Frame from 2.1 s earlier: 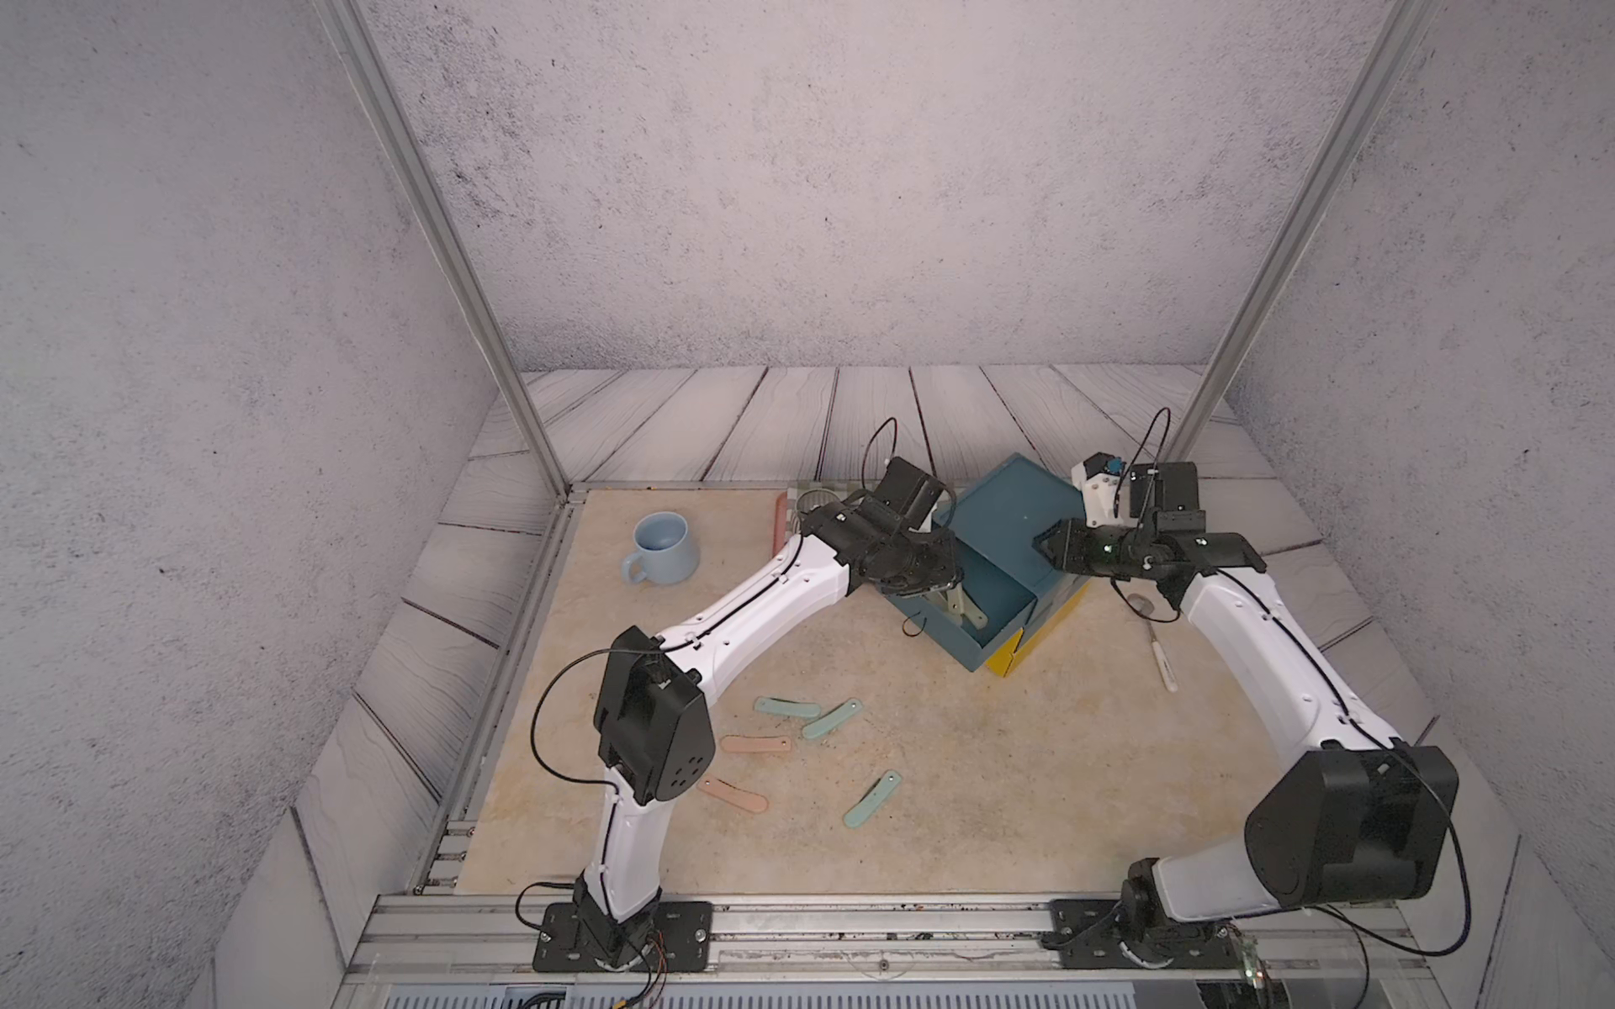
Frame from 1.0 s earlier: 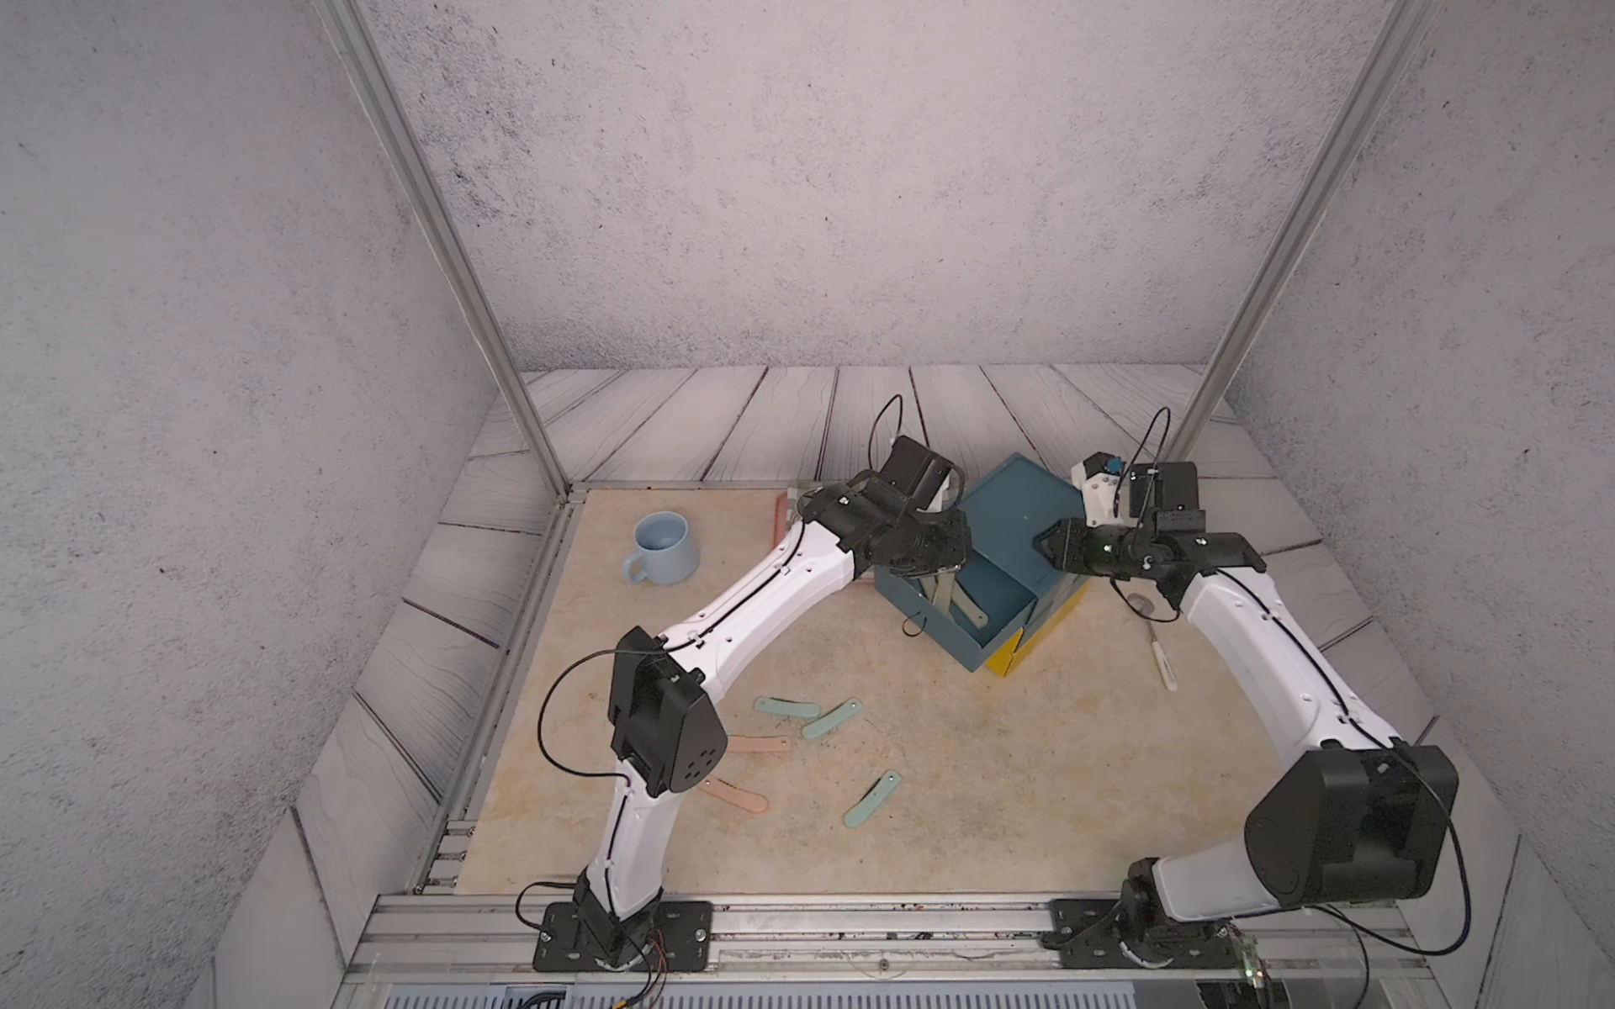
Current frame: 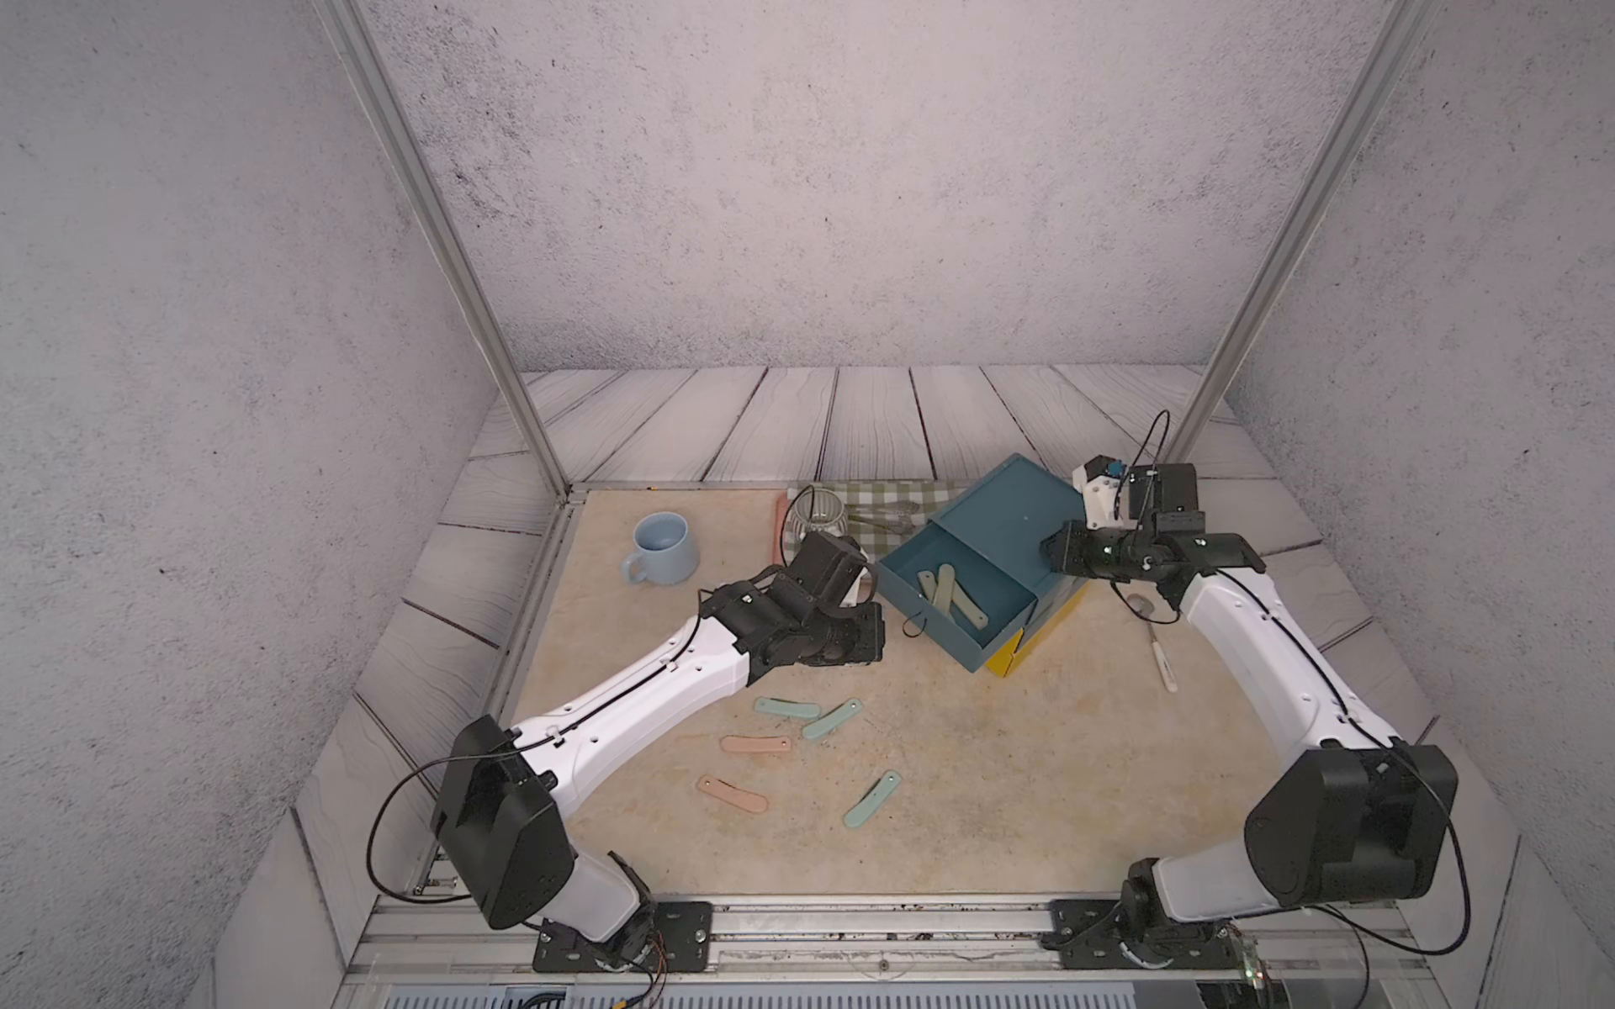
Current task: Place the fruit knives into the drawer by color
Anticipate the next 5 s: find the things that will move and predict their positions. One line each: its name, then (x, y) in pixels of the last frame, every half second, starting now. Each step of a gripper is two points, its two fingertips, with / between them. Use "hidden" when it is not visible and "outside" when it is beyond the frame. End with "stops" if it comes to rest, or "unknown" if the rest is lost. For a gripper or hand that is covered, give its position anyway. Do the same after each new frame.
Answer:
teal drawer: (959, 595) (965, 591) (981, 579) (996, 565) (1004, 555) stops
olive green folding knife: (944, 588) (950, 584) (964, 573) (974, 565) hidden hidden hidden hidden hidden hidden hidden
left gripper: (873, 656)/(883, 643) (907, 636)/(917, 623) (937, 611)/(945, 599) (955, 594)/(962, 581) (964, 588)/(972, 575) (961, 594)/(969, 580) (952, 611)/(962, 594) stops

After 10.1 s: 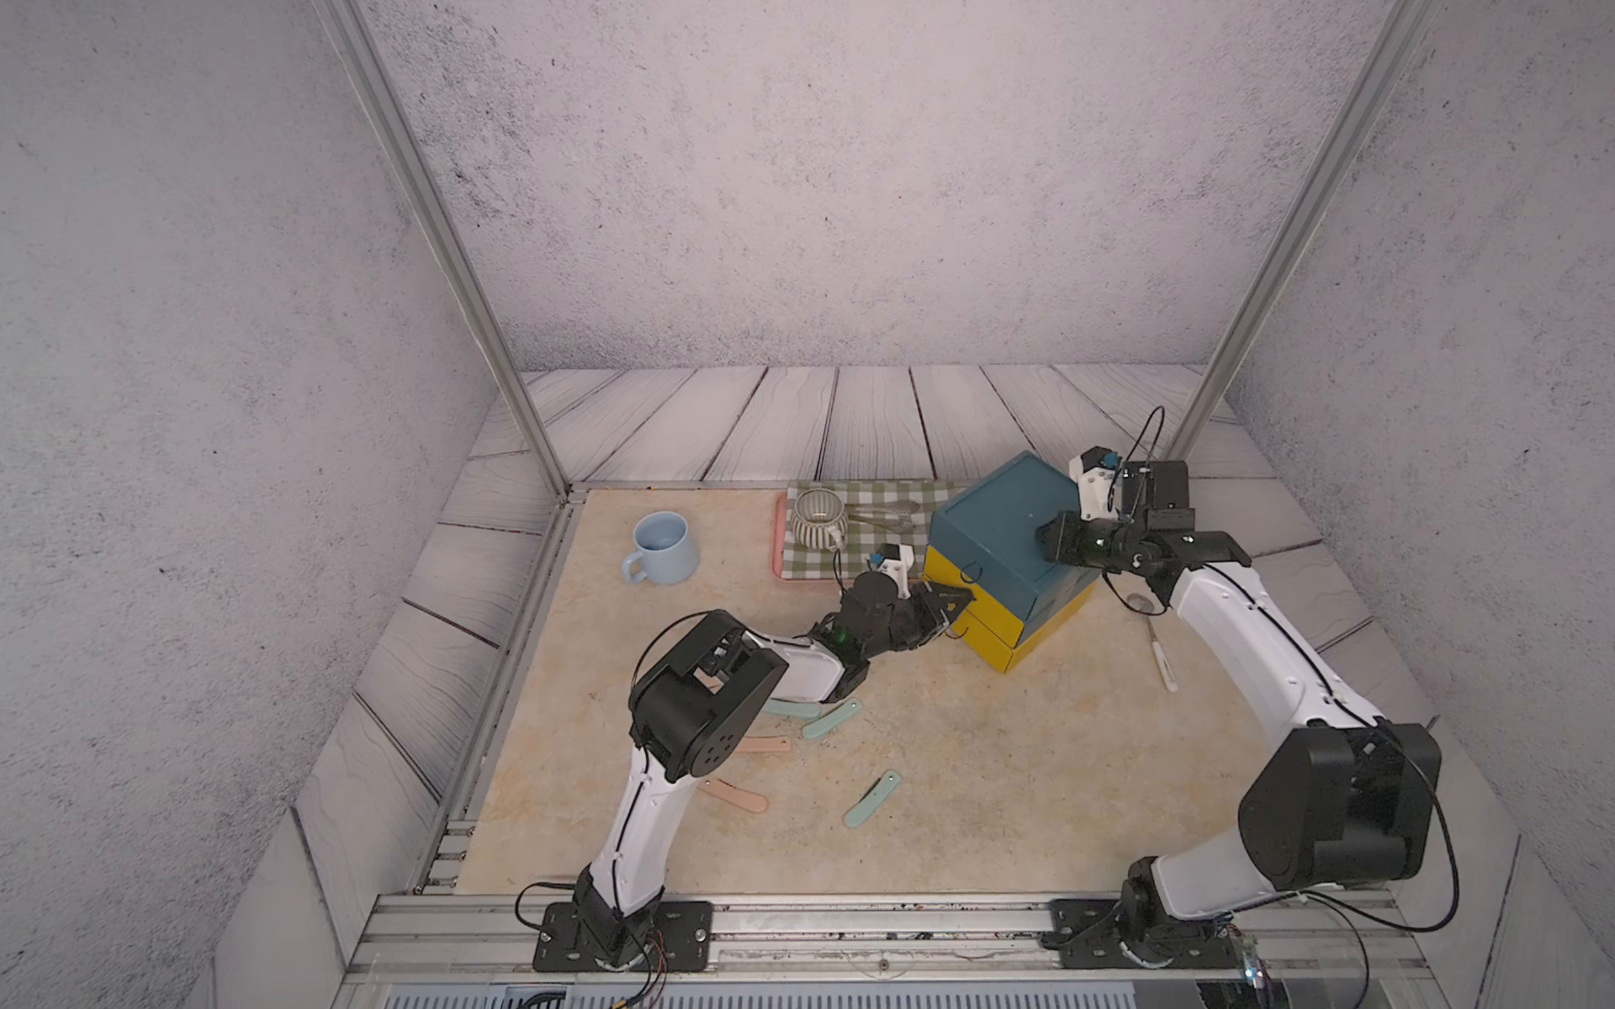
yellow drawer: (999, 590) (999, 590) (999, 590) (999, 590) (999, 590) (988, 596) (970, 605) (953, 613) stops
left gripper: (959, 610)/(974, 593) (964, 605)/(977, 590) (964, 605)/(976, 593) (966, 603)/(974, 595) (969, 601)/(976, 594) (955, 610)/(963, 603) (932, 627)/(939, 619) (912, 641)/(920, 634) (905, 643)/(913, 634) (902, 639)/(911, 623) (832, 683)/(843, 665)

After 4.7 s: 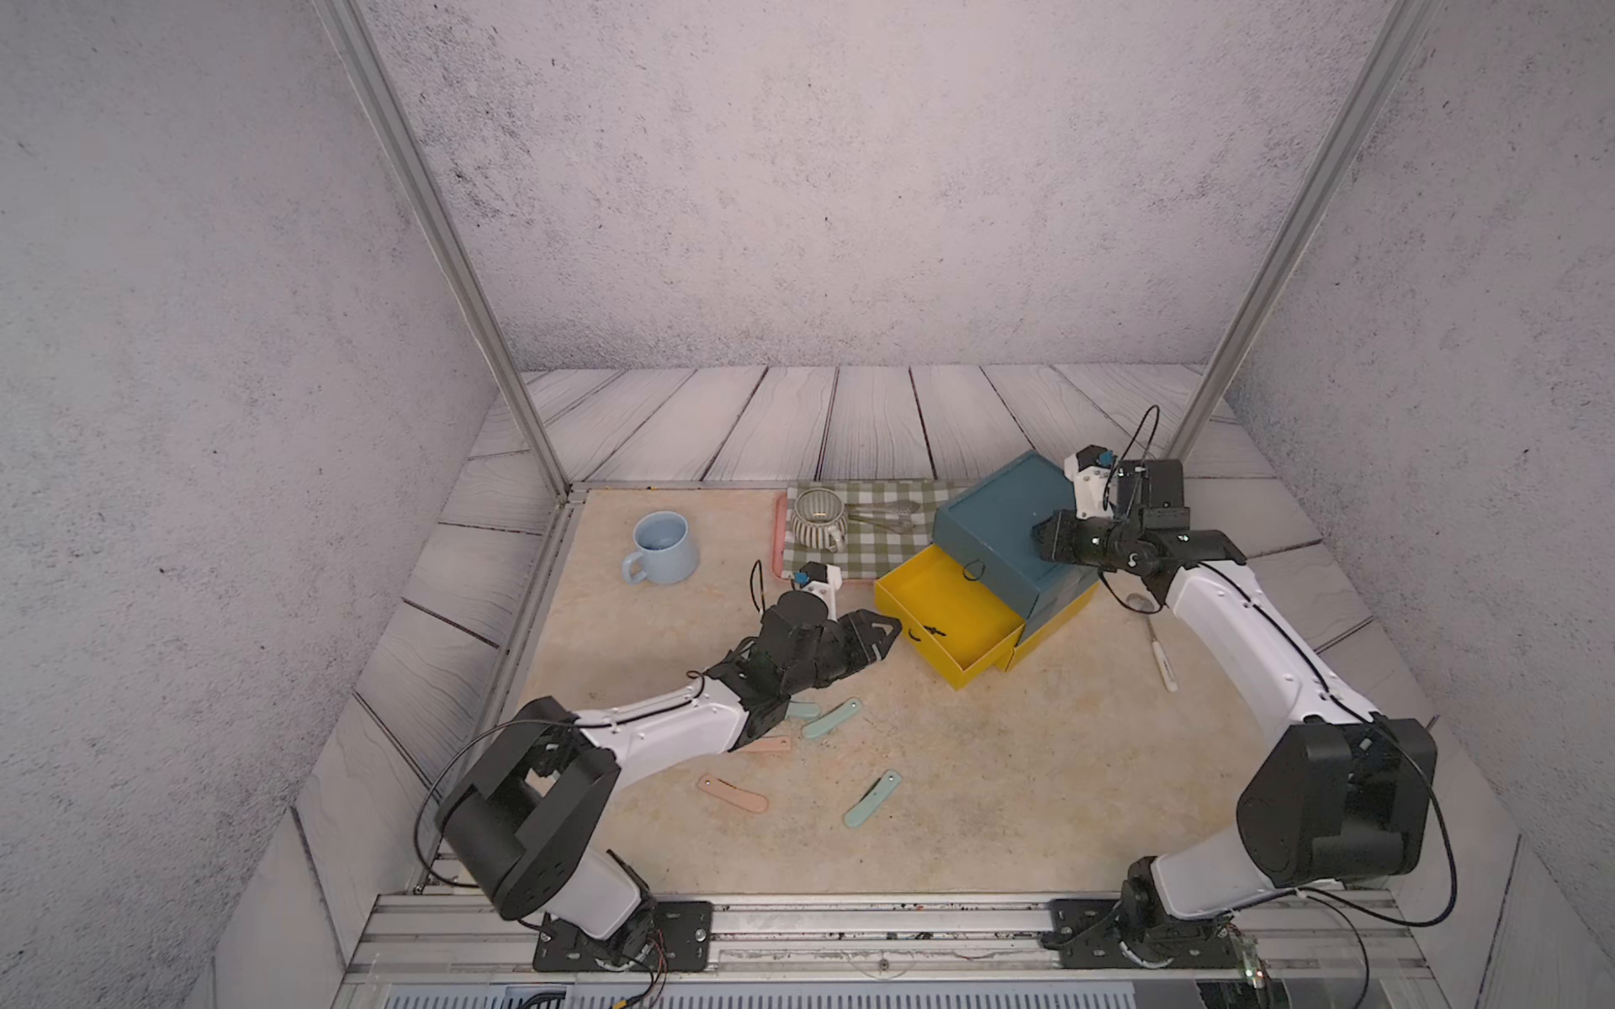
mint folding knife: (787, 709) (787, 709) (787, 709) (787, 709) (787, 709) (787, 709) (786, 707) (783, 704) (779, 701) (808, 660) (856, 612)
left gripper: (891, 643)/(903, 623) (792, 709)/(802, 694) (788, 713)/(805, 704) (787, 712)/(807, 704) (787, 713)/(807, 704) (787, 714)/(806, 705) (786, 709)/(802, 705) (782, 700)/(797, 701) (776, 691)/(791, 696) (804, 652)/(819, 651) (850, 607)/(866, 600)

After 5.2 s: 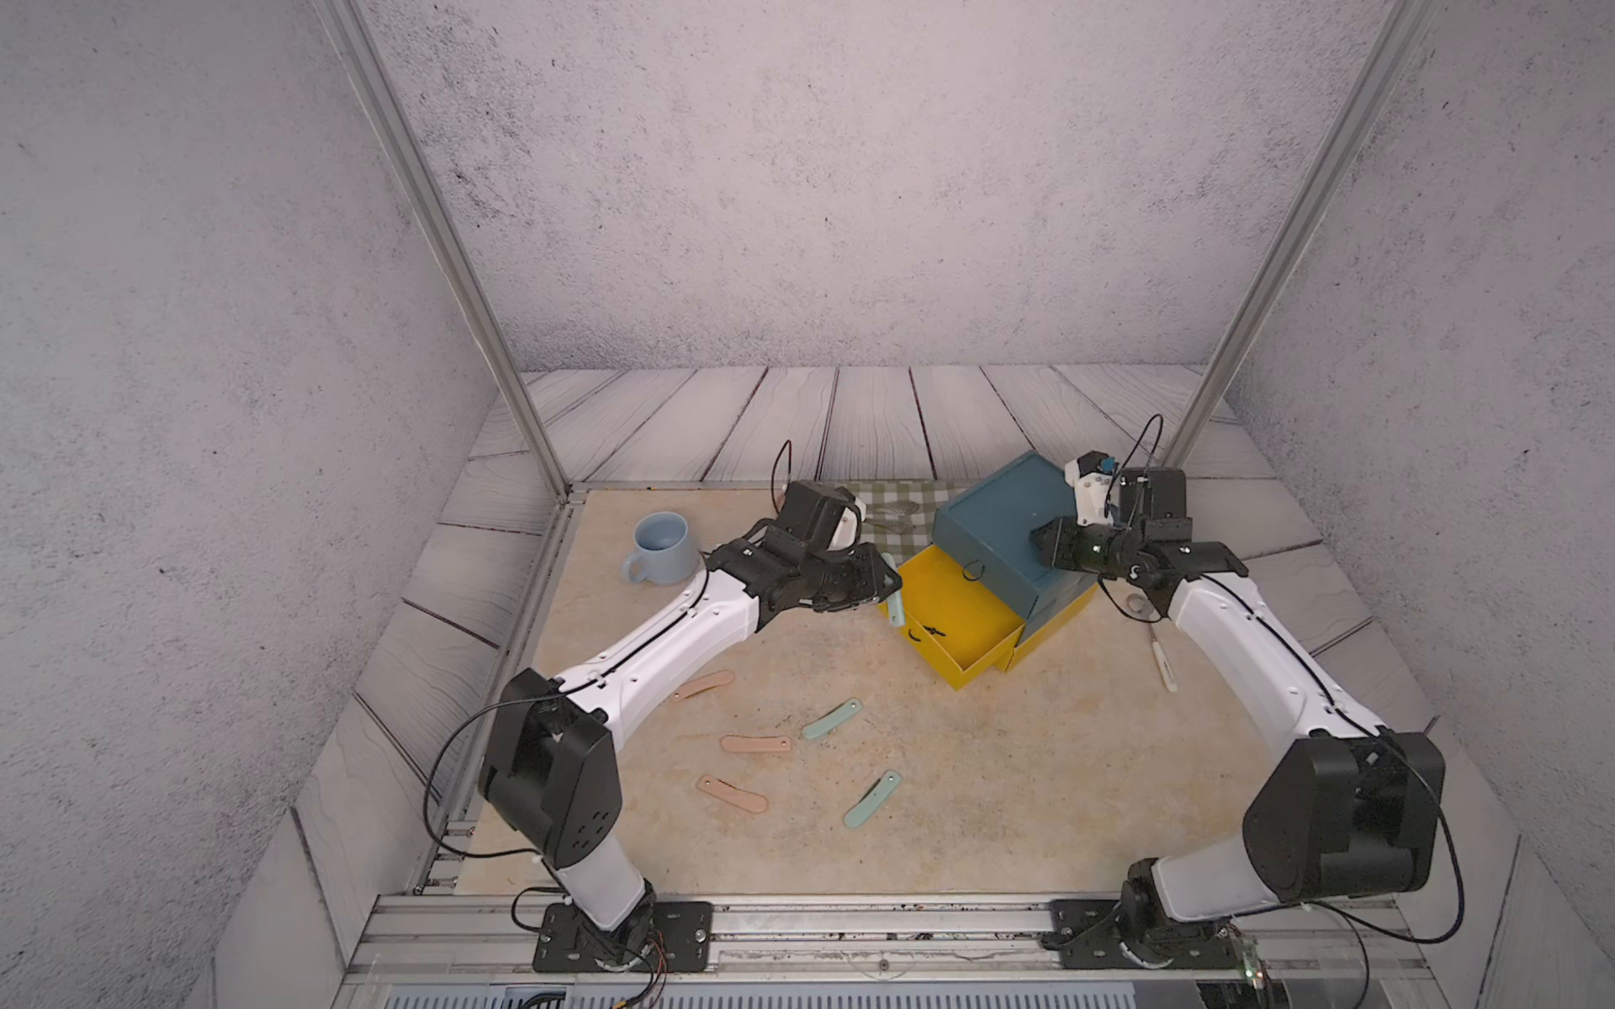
mint folding knife: (893, 600) (941, 593) (949, 608) stops
left gripper: (886, 595)/(901, 588) (934, 588)/(949, 580) (941, 603)/(956, 595) (943, 605)/(959, 597) (940, 605)/(963, 594) (921, 585)/(941, 571) (890, 602)/(905, 589) (843, 683)/(860, 673) (817, 729)/(835, 724) (820, 723)/(839, 725) (824, 718)/(844, 726)

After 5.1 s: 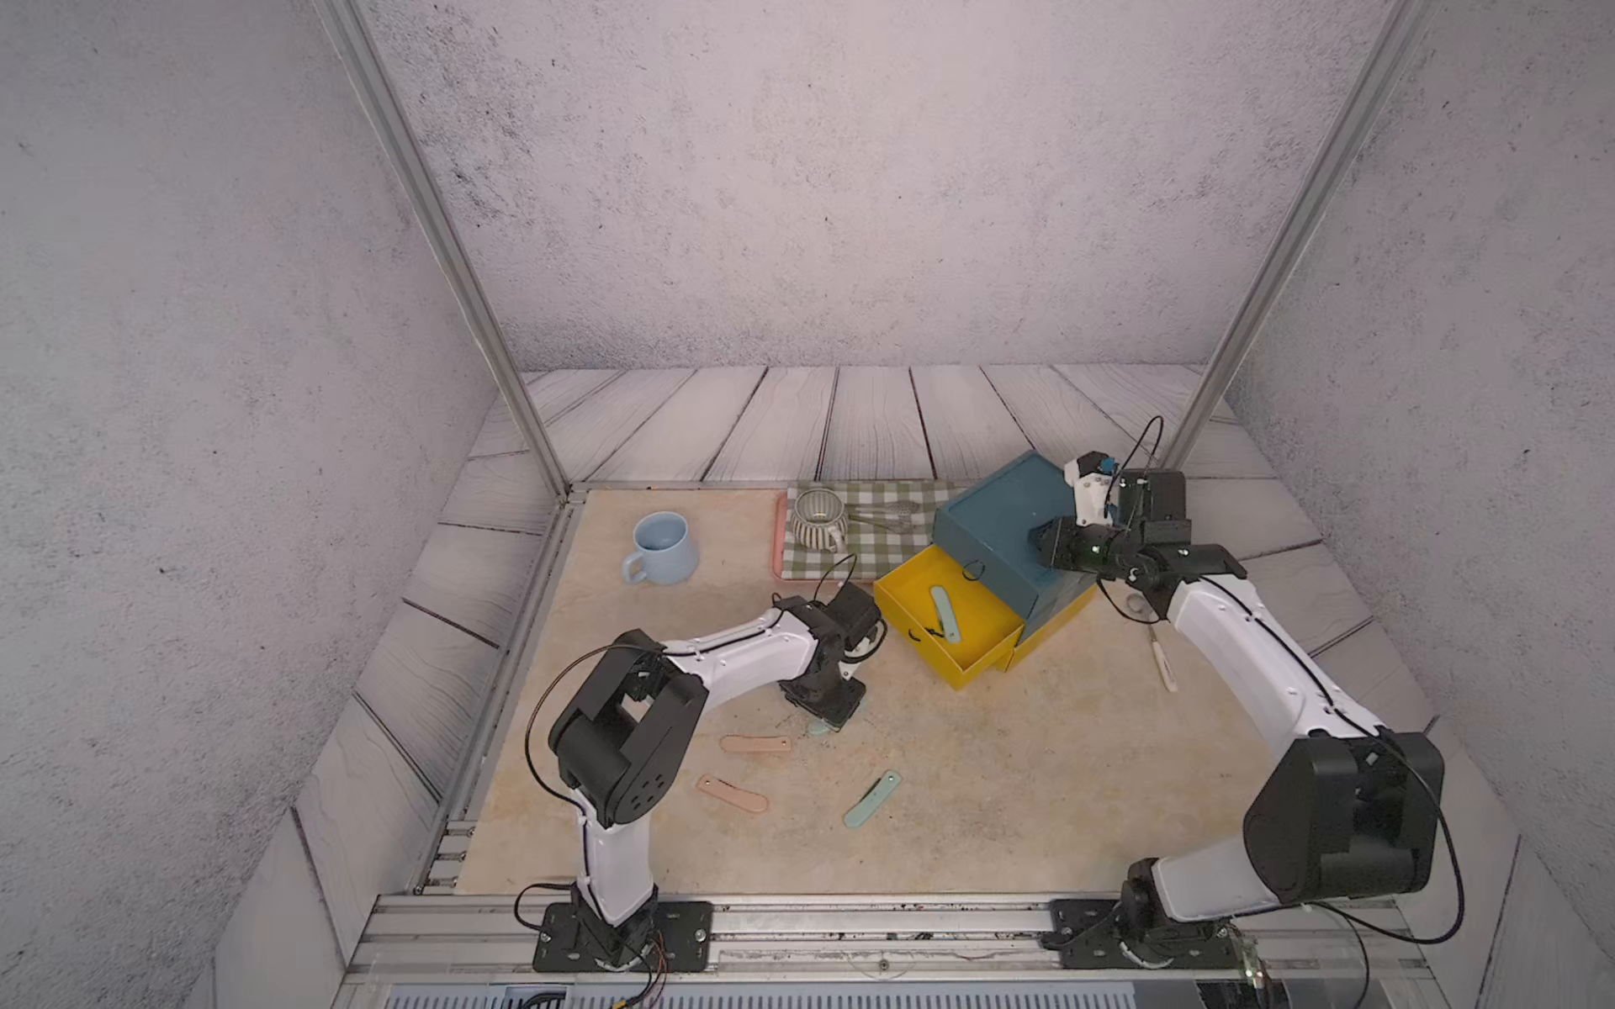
mint folding knife: (830, 721) (833, 721) (828, 718) (815, 692) (855, 618) (899, 604) (935, 593) (940, 596) (947, 600) (951, 608) (954, 615)
left gripper: (825, 716)/(845, 726) (831, 714)/(845, 723) (828, 711)/(841, 719) (815, 687)/(832, 694) (853, 615)/(868, 621) (894, 600)/(910, 602) (927, 588)/(945, 588) (933, 591)/(950, 588) (940, 594)/(957, 592) (943, 602)/(961, 599) (946, 608)/(964, 605)

